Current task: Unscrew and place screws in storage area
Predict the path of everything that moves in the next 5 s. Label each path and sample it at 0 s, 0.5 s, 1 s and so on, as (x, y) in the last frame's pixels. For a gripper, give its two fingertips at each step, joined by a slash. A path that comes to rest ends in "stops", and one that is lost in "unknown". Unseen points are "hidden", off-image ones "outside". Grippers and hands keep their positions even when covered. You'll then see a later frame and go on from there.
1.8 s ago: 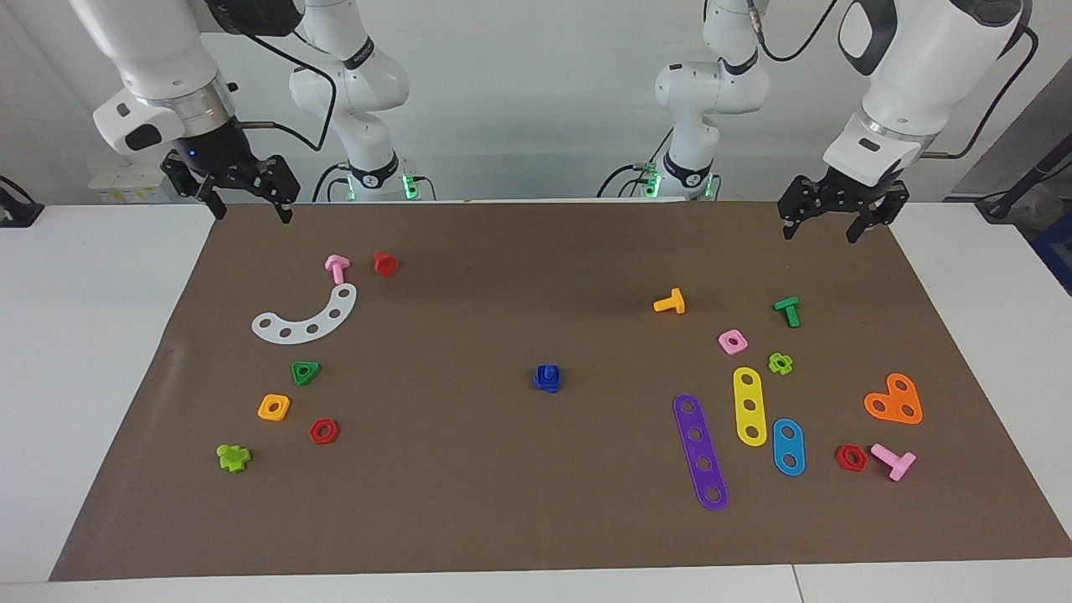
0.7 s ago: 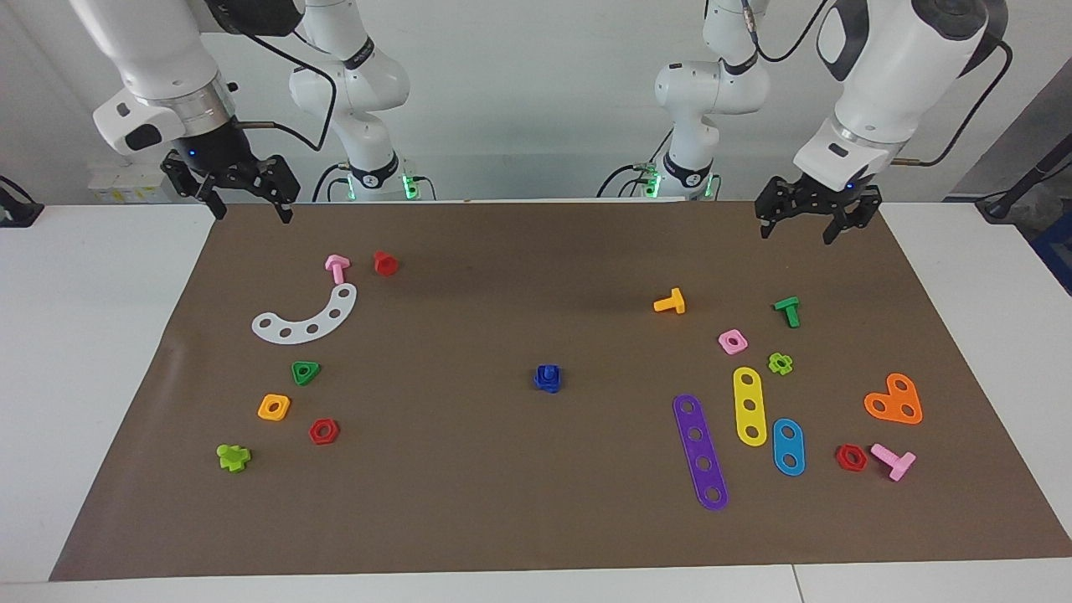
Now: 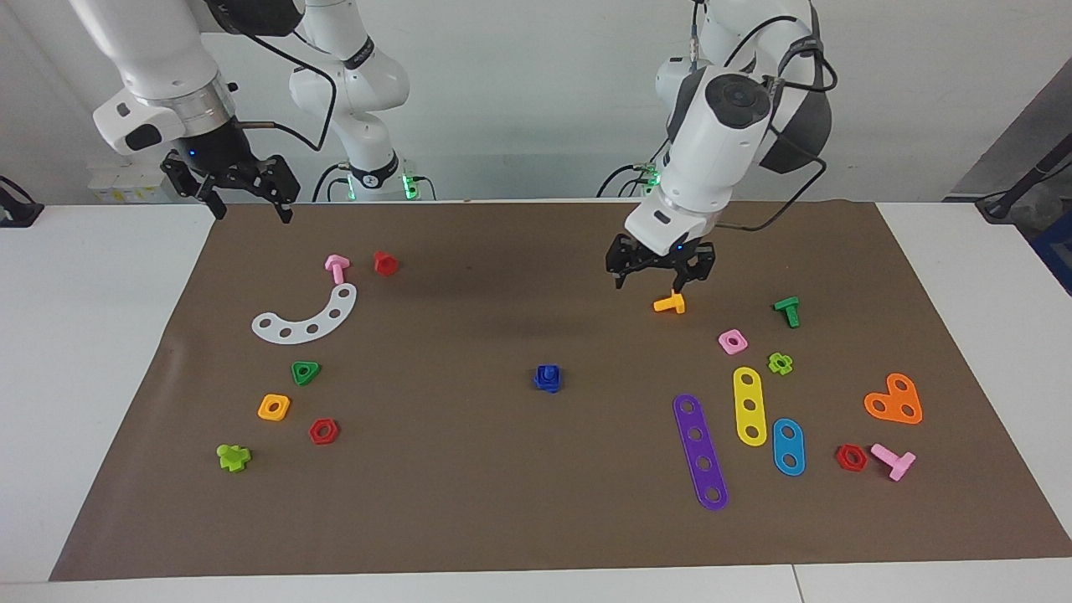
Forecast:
blue square nut: (548, 373) (548, 373) (548, 373) (548, 373) (548, 373) (548, 373) (549, 372) (550, 371) (558, 370) (585, 372) (665, 383)
robot's left gripper: (606, 295)/(659, 300) (542, 348)/(592, 351) (530, 370)/(577, 372) (528, 376)/(569, 378) (532, 377)/(567, 378) (534, 377)/(564, 377) (537, 377)/(560, 377) (537, 377)/(560, 377) (540, 369)/(563, 369) (575, 371)/(599, 368) (669, 381)/(693, 379)

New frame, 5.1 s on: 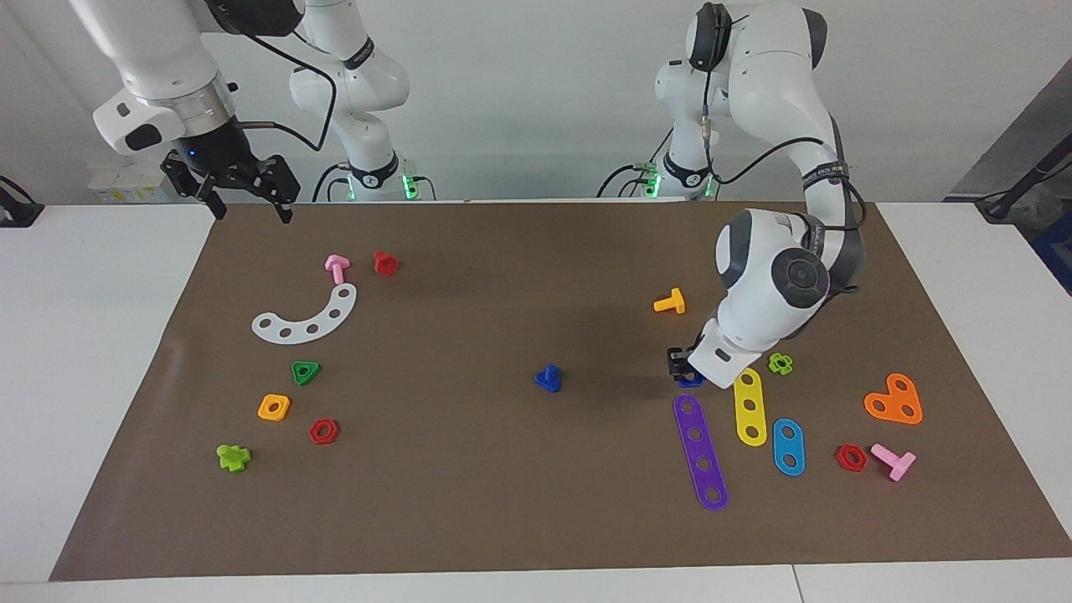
robot's left gripper: (677, 376)/(701, 375) (676, 358)/(698, 357) (672, 364)/(707, 363) (734, 360)/(780, 357) (786, 322)/(837, 319) (803, 277)/(858, 275) (813, 263)/(871, 262) stops
robot's right gripper: (223, 214)/(285, 218) (223, 214)/(285, 218) (223, 214)/(285, 218) (223, 214)/(285, 218) (223, 214)/(285, 218) (223, 215)/(285, 219) (308, 254)/(369, 252) (492, 334)/(544, 335) (524, 364)/(569, 364) (533, 374)/(565, 373) (535, 377)/(560, 376)

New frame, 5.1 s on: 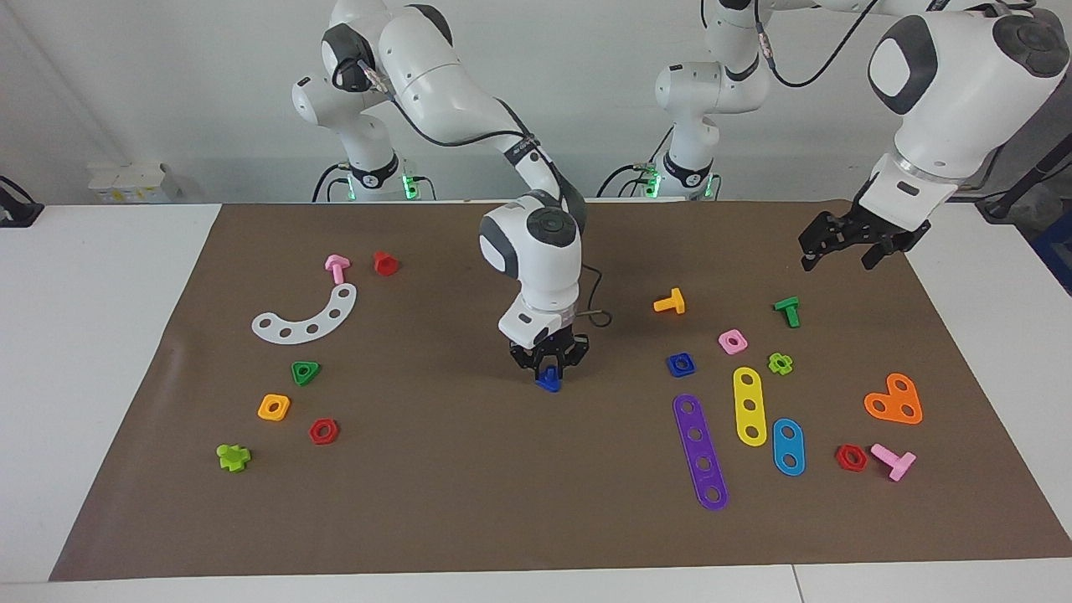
blue triangular-head screw: (548, 379) (547, 379) (546, 379) (427, 376) (352, 375) stops
robot's right gripper: (537, 377)/(558, 376) (538, 377)/(557, 376) (543, 378)/(552, 377) (417, 378)/(428, 377) (339, 371)/(349, 370) (335, 376)/(345, 375) (321, 375)/(352, 374) (257, 337)/(315, 336) (223, 233)/(282, 236) (217, 206)/(278, 209) (216, 208)/(278, 210)

